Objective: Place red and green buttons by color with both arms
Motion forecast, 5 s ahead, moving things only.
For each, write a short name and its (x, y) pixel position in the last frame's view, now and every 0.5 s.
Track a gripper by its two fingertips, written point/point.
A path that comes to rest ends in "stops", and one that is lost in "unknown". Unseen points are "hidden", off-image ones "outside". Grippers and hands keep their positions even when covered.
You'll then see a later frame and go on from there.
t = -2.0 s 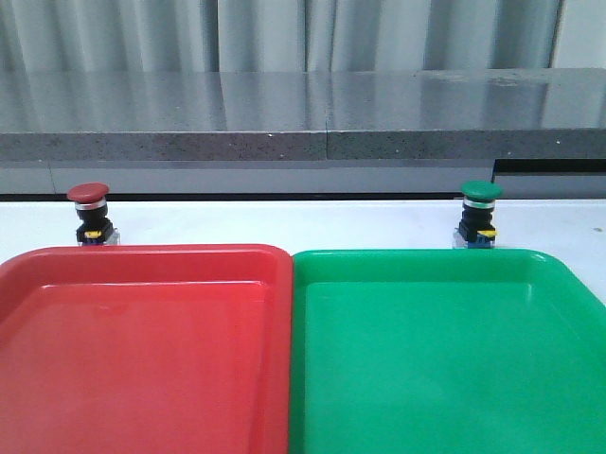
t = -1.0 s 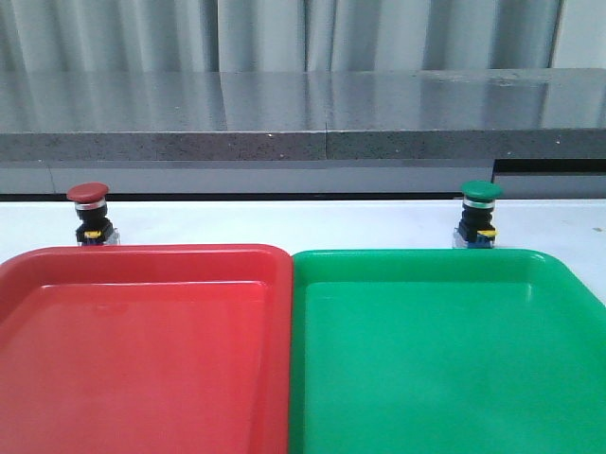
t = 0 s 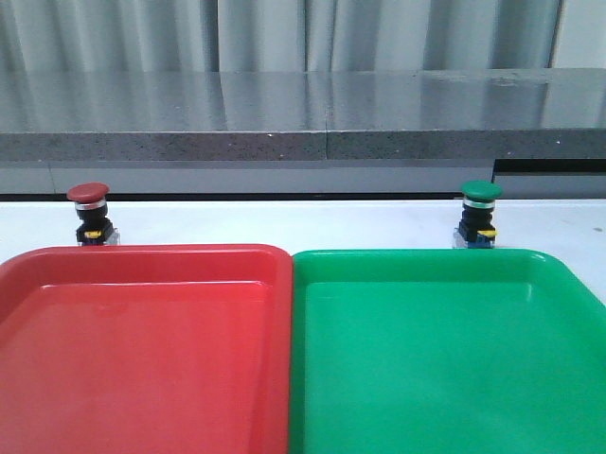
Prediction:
red push button: (93, 218) (93, 218) (93, 218) (93, 218) (93, 218) (93, 218) (94, 206) (91, 187) (97, 208) (101, 235) (101, 277)
robot's left gripper: outside outside outside (50, 133)/(109, 123) (81, 199)/(136, 193) (92, 215)/(135, 210) (103, 194)/(130, 191) (88, 130)/(117, 123) (101, 166)/(134, 159) (102, 221)/(136, 215) (103, 269)/(137, 264)

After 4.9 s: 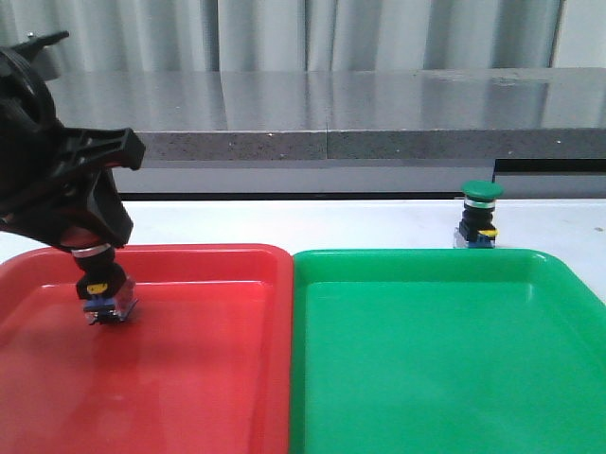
robot's left gripper: (103, 257)/(136, 252) (104, 270)/(139, 264) (106, 277)/(165, 267) (85, 182)/(145, 169) outside/(12, 29) outside outside stops

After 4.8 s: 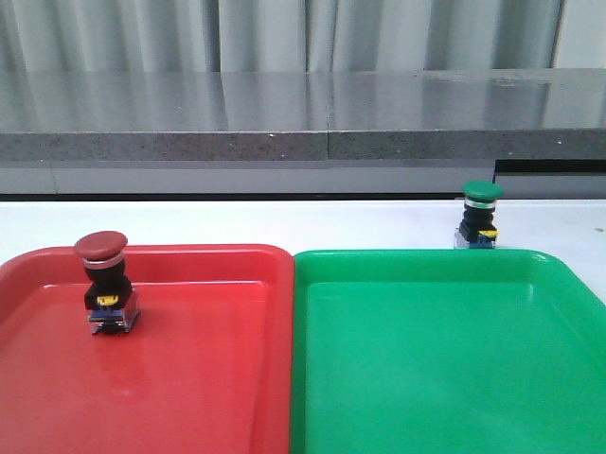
robot's right gripper: outside outside outside outside outside outside outside outside outside (593, 43)/outside (473, 127)/(539, 134)

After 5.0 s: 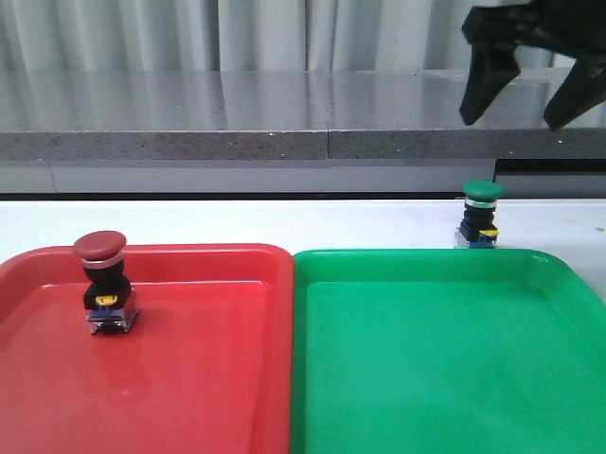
green push button: (478, 218) (481, 200) (485, 183) (483, 169) (455, 237) (447, 273) stops
robot's right gripper: (473, 127)/(539, 134) (442, 214)/(503, 218) (455, 220)/(488, 222) (462, 152)/(499, 156) (416, 241)/(458, 246) (419, 272)/(460, 278) (414, 281)/(467, 288) (404, 225)/(479, 236) (491, 49)/(573, 56) outside outside

